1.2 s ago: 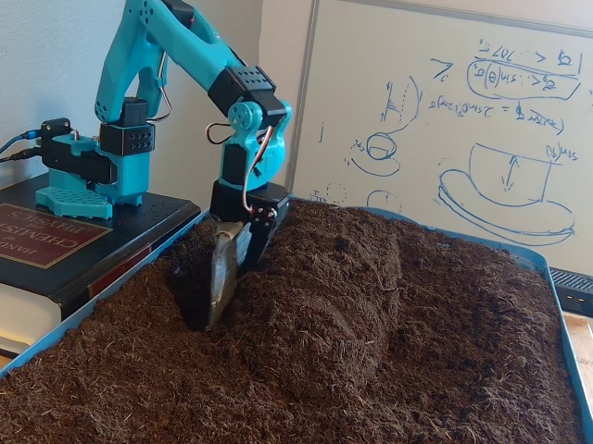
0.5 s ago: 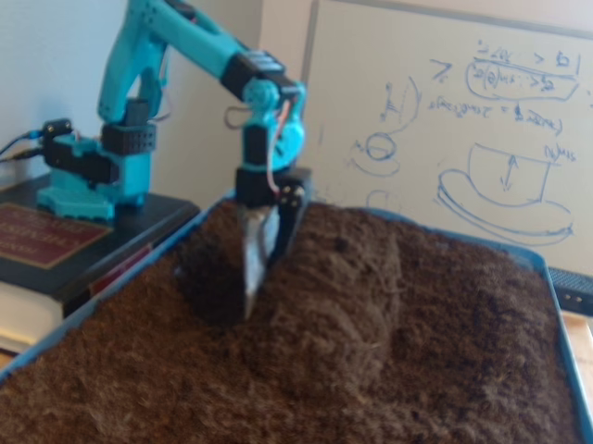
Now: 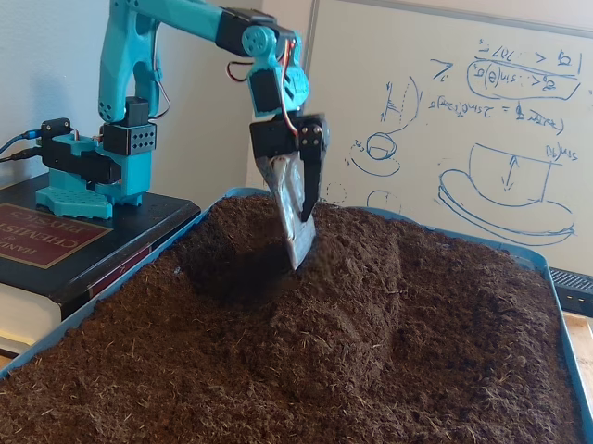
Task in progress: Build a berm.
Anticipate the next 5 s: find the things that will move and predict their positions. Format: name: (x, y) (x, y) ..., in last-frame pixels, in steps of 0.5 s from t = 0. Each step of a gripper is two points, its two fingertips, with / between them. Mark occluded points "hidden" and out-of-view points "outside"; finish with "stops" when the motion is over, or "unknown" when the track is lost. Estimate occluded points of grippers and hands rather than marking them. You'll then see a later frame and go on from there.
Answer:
metal scoop blade: (293, 210) (283, 181) (241, 219) (235, 231) (258, 238) (279, 234) (304, 210) (325, 167) (284, 183) (251, 208) (265, 217)
black robot gripper: (289, 220)/(304, 220) (281, 194)/(296, 194) (238, 227)/(249, 228) (232, 237)/(244, 238) (255, 243)/(270, 244) (276, 241)/(294, 243) (302, 221)/(318, 220) (324, 179)/(337, 176) (282, 192)/(293, 191) (249, 216)/(259, 217) (262, 224)/(273, 226)

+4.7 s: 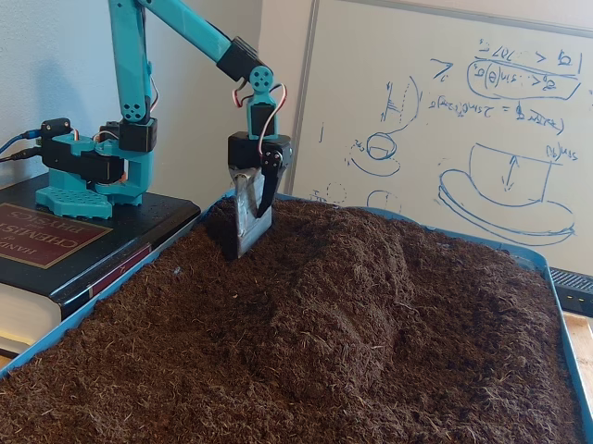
metal scoop blade: (251, 210) (274, 222) (288, 224) (293, 223) (318, 209) (332, 198) (347, 181) (341, 151) (247, 183) (198, 211) (185, 219)
black robot gripper: (248, 217)/(258, 218) (271, 228)/(283, 230) (286, 229)/(304, 231) (291, 229)/(307, 231) (316, 218)/(331, 218) (331, 209)/(345, 208) (346, 192)/(360, 189) (341, 162)/(353, 158) (246, 194)/(258, 192) (198, 222)/(210, 221) (185, 230)/(197, 228)

